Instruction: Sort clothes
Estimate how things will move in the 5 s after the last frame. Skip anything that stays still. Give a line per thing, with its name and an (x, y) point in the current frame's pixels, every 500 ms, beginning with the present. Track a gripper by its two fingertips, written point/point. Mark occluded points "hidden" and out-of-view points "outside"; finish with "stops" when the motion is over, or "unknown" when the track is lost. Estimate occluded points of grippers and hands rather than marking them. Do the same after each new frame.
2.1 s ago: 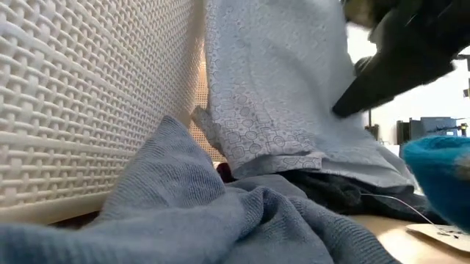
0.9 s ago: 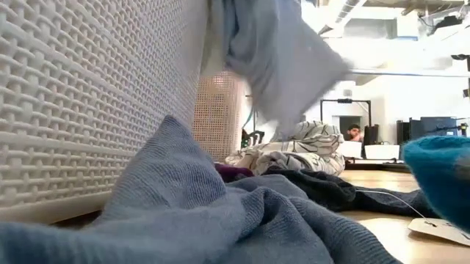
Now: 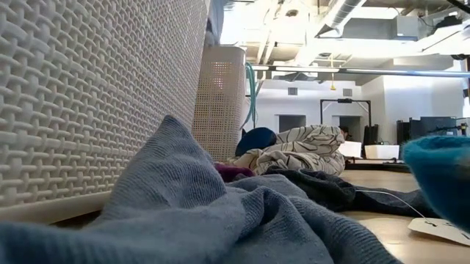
light blue patterned garment: (211, 18) (220, 29) (222, 40) (218, 56) (216, 65) (216, 62) (217, 55) (218, 56) hidden hidden hidden
black robot gripper: outside outside (224, 6)/(222, 3) (220, 27)/(219, 24) (216, 40)/(215, 37) (212, 35)/(211, 32) (208, 24)/(208, 21) (204, 25)/(206, 21) (198, 40)/(204, 34) (208, 27)/(213, 21) outside

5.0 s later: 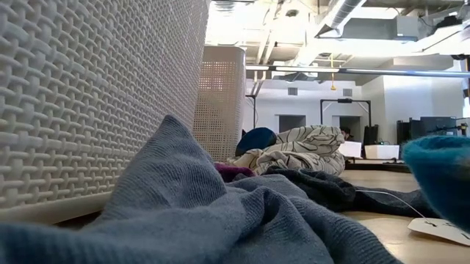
white garment with black lines: (294, 153) (294, 153) (294, 153) (294, 153) (294, 153) (294, 153) (294, 153) (294, 153) (294, 155) (270, 160) (283, 146)
dark sock with teal and maroon patches: (383, 201) (383, 201) (383, 201) (383, 201) (383, 201) (383, 201) (383, 201) (383, 201) (383, 201) (376, 192) (376, 193)
black robot gripper: outside outside outside (283, 10)/(286, 7) (317, 62)/(305, 32) (311, 104)/(307, 100) (317, 122)/(304, 118) (322, 140)/(300, 136) (318, 147)/(297, 141) (295, 169)/(282, 158) (312, 137)/(302, 129)

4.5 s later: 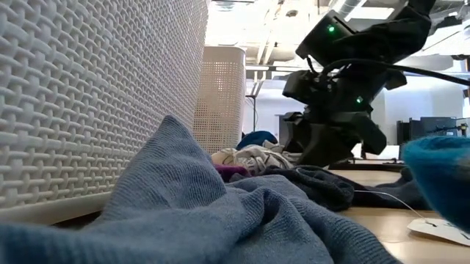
white garment with black lines: (270, 160) (283, 146) (295, 132) (297, 70) (295, 31) (296, 17) (304, 10) hidden (287, 2) (283, 4) (280, 5)
black robot gripper: (295, 169)/(282, 158) (312, 137)/(302, 129) (329, 105)/(322, 100) (324, 42)/(319, 38) outside outside outside outside outside outside outside

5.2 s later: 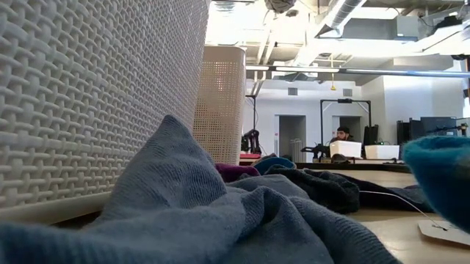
white garment with black lines: (280, 4) (280, 7) (258, 13) (246, 18) (230, 12) (214, 2) hidden hidden hidden hidden hidden
black robot gripper: outside outside outside outside outside outside outside outside (368, 12)/(364, 10) (361, 22)/(357, 19) (349, 39)/(344, 34)

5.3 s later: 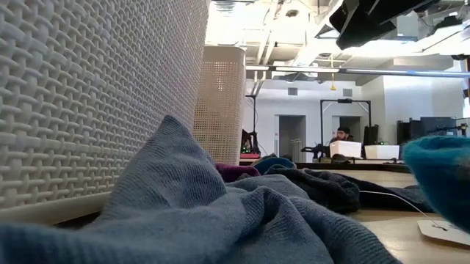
black robot gripper: (342, 49)/(336, 43) (342, 51)/(336, 44) (335, 54)/(330, 49) (331, 56)/(326, 52) (329, 57)/(324, 53) (328, 56)/(323, 51) (332, 52)/(327, 46) (333, 51)/(328, 45) (339, 61)/(334, 56) (358, 121)/(343, 115) (377, 182)/(352, 174)

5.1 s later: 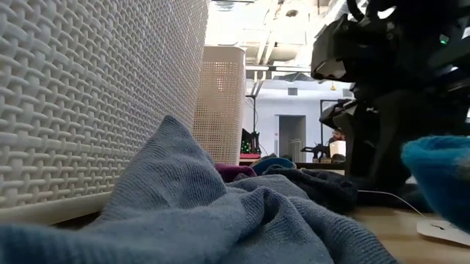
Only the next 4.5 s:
dark sock with teal and maroon patches: (376, 194) (357, 162) (336, 74) (304, 20) hidden hidden hidden (274, 1) (262, 5) (223, 14)
black robot gripper: (380, 194)/(354, 186) (363, 152)/(352, 148) (339, 57)/(333, 53) outside outside outside outside outside outside outside

